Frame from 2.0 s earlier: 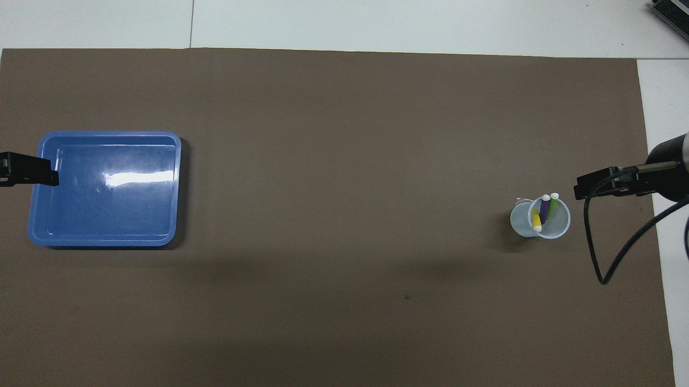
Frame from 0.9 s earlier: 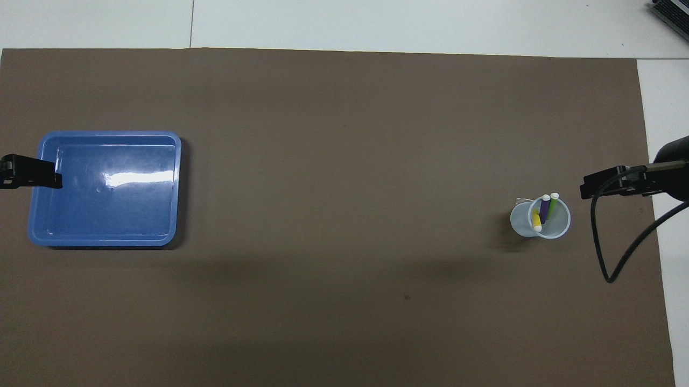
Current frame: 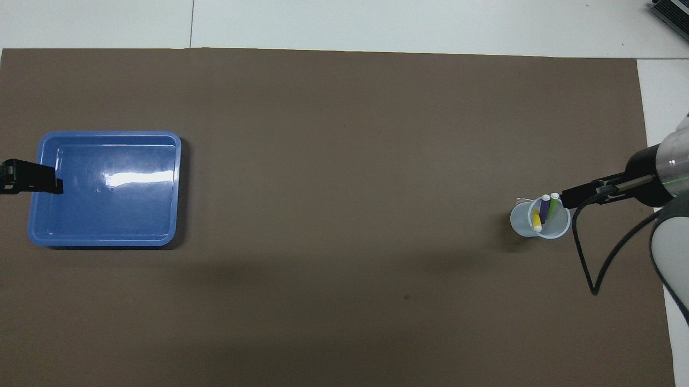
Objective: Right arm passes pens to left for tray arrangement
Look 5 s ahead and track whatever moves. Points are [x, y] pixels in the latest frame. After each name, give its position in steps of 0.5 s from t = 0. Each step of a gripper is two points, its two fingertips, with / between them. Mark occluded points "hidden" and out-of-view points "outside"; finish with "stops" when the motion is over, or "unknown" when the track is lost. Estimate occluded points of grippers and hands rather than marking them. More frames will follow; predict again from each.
yellow pen: [535, 220] [535, 220] [535, 220] hidden hidden hidden hidden [545, 214] [512, 230] [471, 233] [414, 224]
robot's left gripper: [56, 186]/outside [98, 196]/[48, 221] [172, 204]/[135, 249] [198, 223]/[178, 274] [226, 228]/[218, 281] [250, 228]/[245, 281] [246, 225]/[241, 277] [228, 214]/[225, 266] [222, 209]/[219, 262] [230, 215]/[229, 270] [283, 233]/[282, 290]
robot's right gripper: [617, 188]/[565, 200] [569, 206]/[535, 212] [555, 219]/[523, 218] [547, 227]/[525, 226] [548, 231]/[531, 230] [545, 231]/[536, 231] [554, 230]/[546, 230] [589, 224]/[579, 225] [544, 240]/[535, 241] [490, 243]/[482, 238] [411, 219]/[406, 210]

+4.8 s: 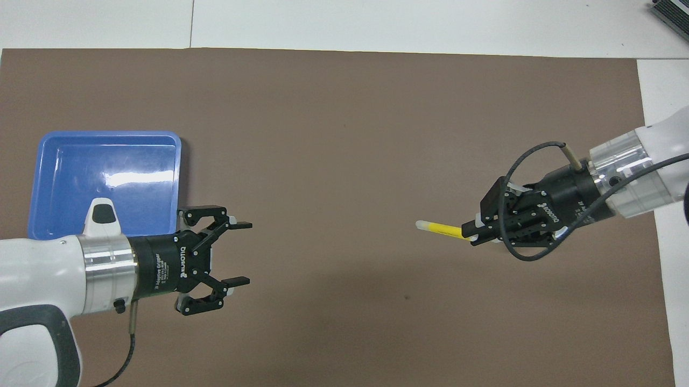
yellow pen: [446, 230] [342, 211] [301, 205] [301, 201] [301, 199] [301, 199] [301, 199] [302, 200] [303, 204] [304, 209] [305, 210]
robot's left gripper: [269, 233]/[267, 289] [302, 222]/[310, 280] [302, 202]/[317, 257] [302, 195]/[318, 250] [303, 182]/[319, 236] [307, 184]/[321, 232] [307, 190]/[317, 230] [306, 190]/[315, 230] [308, 196]/[314, 217] [311, 201]/[313, 213] [315, 205]/[317, 215]
robot's right gripper: [438, 227]/[432, 219] [358, 221]/[354, 210] [306, 223]/[303, 212] [310, 221]/[307, 210] [310, 221]/[307, 210] [310, 221]/[307, 210] [310, 221]/[307, 210] [310, 220]/[307, 210] [309, 223]/[306, 212] [310, 223]/[307, 212] [313, 228]/[307, 201]

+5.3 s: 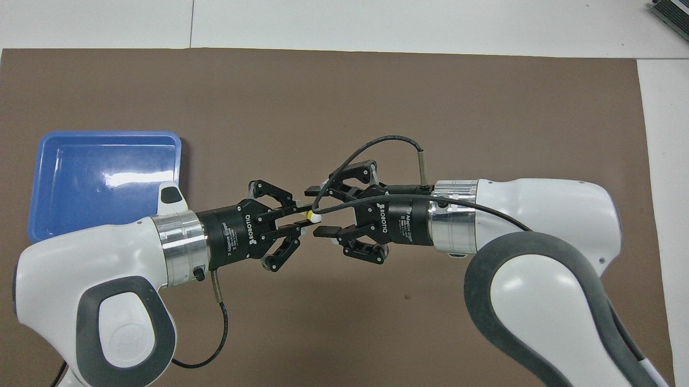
yellow pen: [306, 211] [276, 227] [161, 237] [117, 219] [122, 198] [134, 187] [141, 185] stops
purple pen: hidden hidden hidden hidden hidden hidden hidden [538, 214] [538, 214] hidden [552, 217]
robot's left gripper: [313, 211]/[314, 221] [253, 229]/[248, 237] [170, 243]/[162, 245] [120, 225]/[111, 226] [131, 200]/[123, 200] [139, 189]/[132, 190] [145, 189]/[137, 190] [152, 190]/[130, 190] [157, 186]/[129, 188] [149, 164]/[111, 174] [149, 157]/[111, 181]
robot's right gripper: [322, 234]/[310, 186] [361, 231]/[327, 199] [423, 234]/[378, 230] [525, 204]/[492, 234] [560, 212]/[523, 234] [554, 222]/[518, 223] [551, 217]/[519, 216] [542, 218]/[523, 217] [546, 217]/[528, 216] [545, 214]/[535, 214] [559, 215]/[550, 215]

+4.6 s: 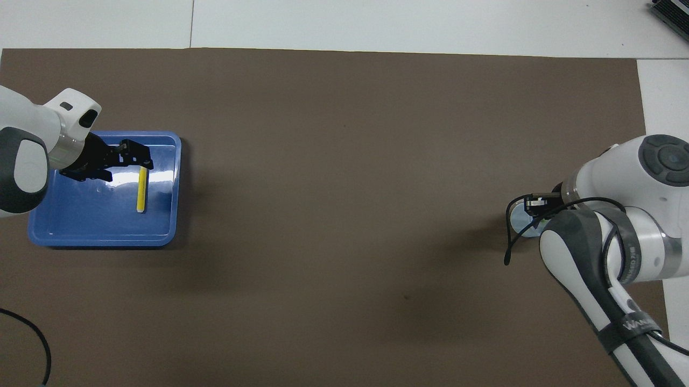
purple pen: hidden [552, 217] [550, 221] [518, 228] [447, 232] [367, 228] [309, 227] [296, 230] [297, 229] [295, 231] [293, 233]
robot's left gripper: [150, 162]/[112, 176] [149, 156]/[113, 185] [157, 138]/[137, 187] [176, 130]/[169, 188] [218, 146]/[216, 203] [244, 166]/[242, 223] [284, 184]/[287, 239] [300, 199]/[303, 248] [301, 206]/[304, 246] [303, 219]/[304, 244] [301, 225]/[302, 235]
robot's right gripper: [545, 214]/[536, 214] [567, 213]/[557, 213] [587, 211]/[577, 212] [538, 219]/[529, 219] [471, 229]/[462, 225] [390, 224]/[383, 216] [314, 233]/[310, 223] stops

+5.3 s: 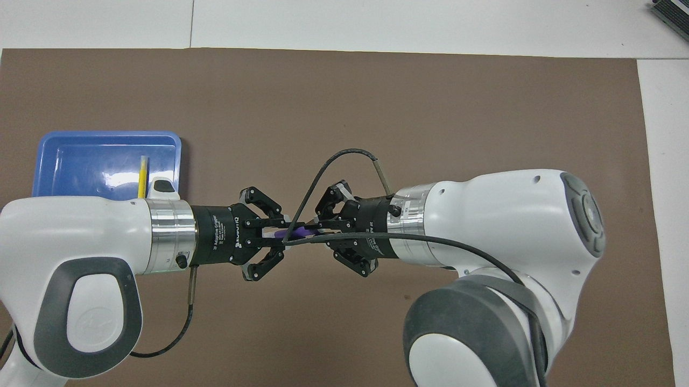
purple pen: [293, 233] [290, 236] [182, 246] [118, 233] [85, 213] [97, 193] [105, 186] stops
robot's left gripper: [301, 225]/[301, 236] [282, 238]/[281, 248] [190, 245]/[183, 252] [100, 247]/[91, 249] [89, 218]/[81, 219] [102, 197]/[94, 197] [109, 189]/[102, 190] [118, 186]/[95, 190] [113, 181]/[85, 187] [105, 156]/[68, 174] [125, 158]/[87, 180]
robot's right gripper: [313, 236]/[309, 226] [329, 245]/[309, 202] [408, 241]/[362, 228] [502, 210]/[459, 234] [551, 187]/[521, 221] [543, 195]/[526, 224] [539, 199]/[526, 220] [539, 200]/[528, 217] [536, 204]/[532, 210] [541, 202]/[537, 208] [527, 197]/[521, 202]

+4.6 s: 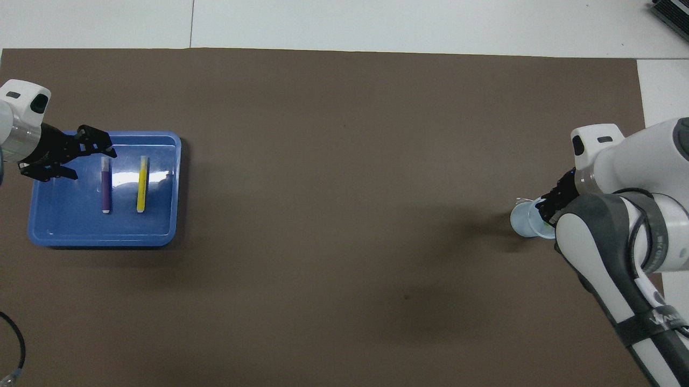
green pen: hidden hidden [374, 250] [260, 223] [237, 235] [236, 235] [236, 235] [236, 235] [236, 236] [238, 239] [242, 240]
robot's left gripper: [111, 152]/[74, 173] [130, 157]/[93, 183] [147, 150]/[119, 183] [138, 151]/[124, 203] [130, 171]/[131, 224] [176, 196]/[191, 243] [195, 211]/[214, 255] [224, 222]/[243, 267] [229, 226]/[245, 264] [235, 235]/[242, 251] [239, 238]/[242, 247]
robot's right gripper: [544, 201]/[540, 207] [492, 213]/[486, 216] [374, 228]/[367, 225] [289, 211]/[284, 203] [270, 225]/[265, 218] stops

